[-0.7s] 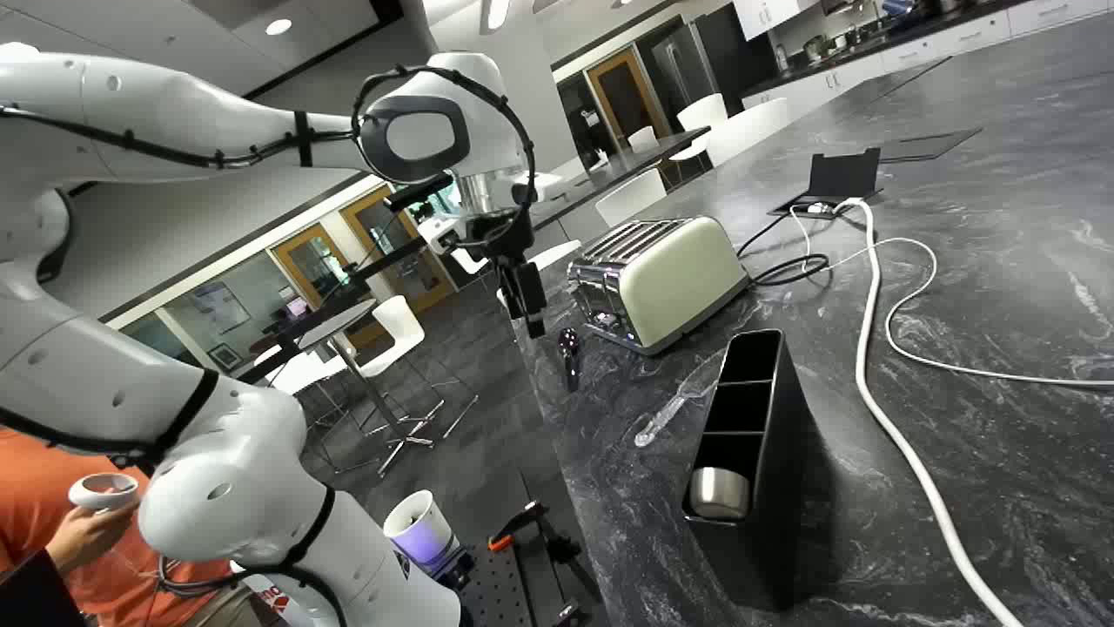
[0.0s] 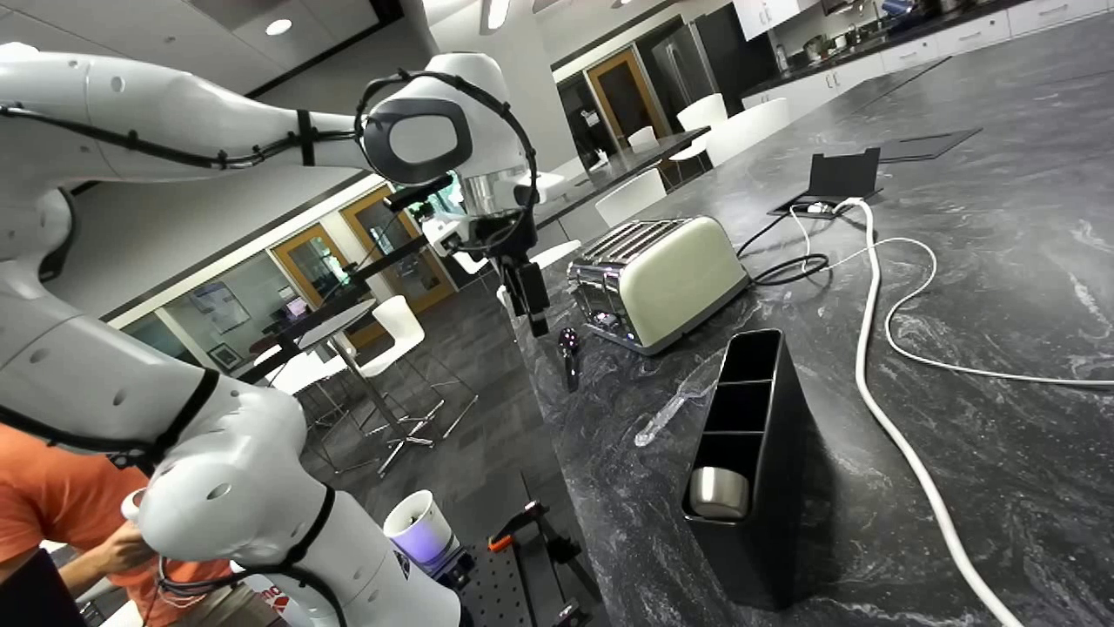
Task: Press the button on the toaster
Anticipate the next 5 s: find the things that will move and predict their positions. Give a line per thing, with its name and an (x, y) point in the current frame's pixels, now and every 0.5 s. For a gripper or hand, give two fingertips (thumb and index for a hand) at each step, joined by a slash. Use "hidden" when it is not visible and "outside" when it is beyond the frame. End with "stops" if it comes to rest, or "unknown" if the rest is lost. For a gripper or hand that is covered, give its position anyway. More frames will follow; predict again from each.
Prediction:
white VR controller: (143, 519) (135, 538) (133, 550) hidden hidden hidden hidden hidden hidden hidden hidden
hand on the left: (137, 521)/(164, 531) (128, 542)/(158, 549) (125, 555)/(157, 560) (147, 536)/(175, 543) (171, 515)/(194, 525) (190, 513)/(212, 523) (197, 516)/(219, 526) stops
gripper: (543, 333)/(524, 314) (569, 338)/(559, 315) (582, 345)/(581, 339) (586, 349)/(586, 349) (589, 353)/(589, 352) (599, 344)/(599, 344) (608, 351)/(608, 351) (620, 352)/(620, 351) stops

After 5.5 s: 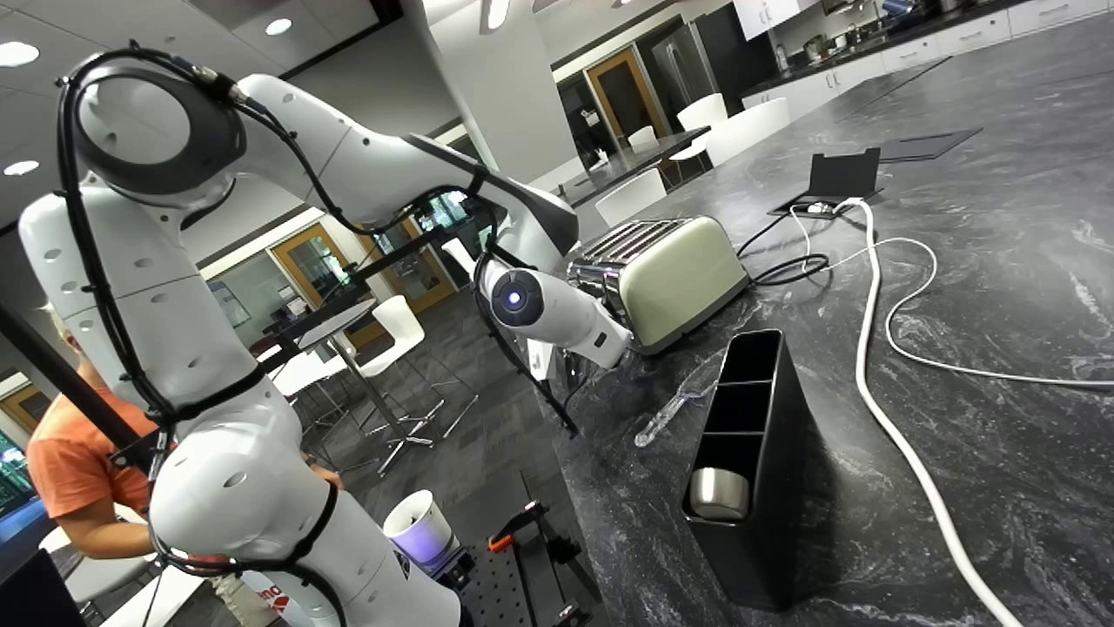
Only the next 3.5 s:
white VR controller: hidden hidden hidden hidden hidden (142, 489) (110, 472) (84, 458)
hand on the left: (205, 517)/(228, 528) (205, 517)/(228, 528) (205, 517)/(228, 528) (204, 519)/(227, 529) (180, 510)/(204, 520) (133, 488)/(160, 497) (100, 470)/(130, 479) (73, 455)/(106, 465)
gripper: (623, 342)/(622, 342) (623, 341)/(623, 341) (624, 341)/(624, 341) (625, 342)/(625, 341) (626, 342)/(626, 341) (625, 343)/(625, 342) (595, 331)/(595, 331) (567, 296)/(567, 296)

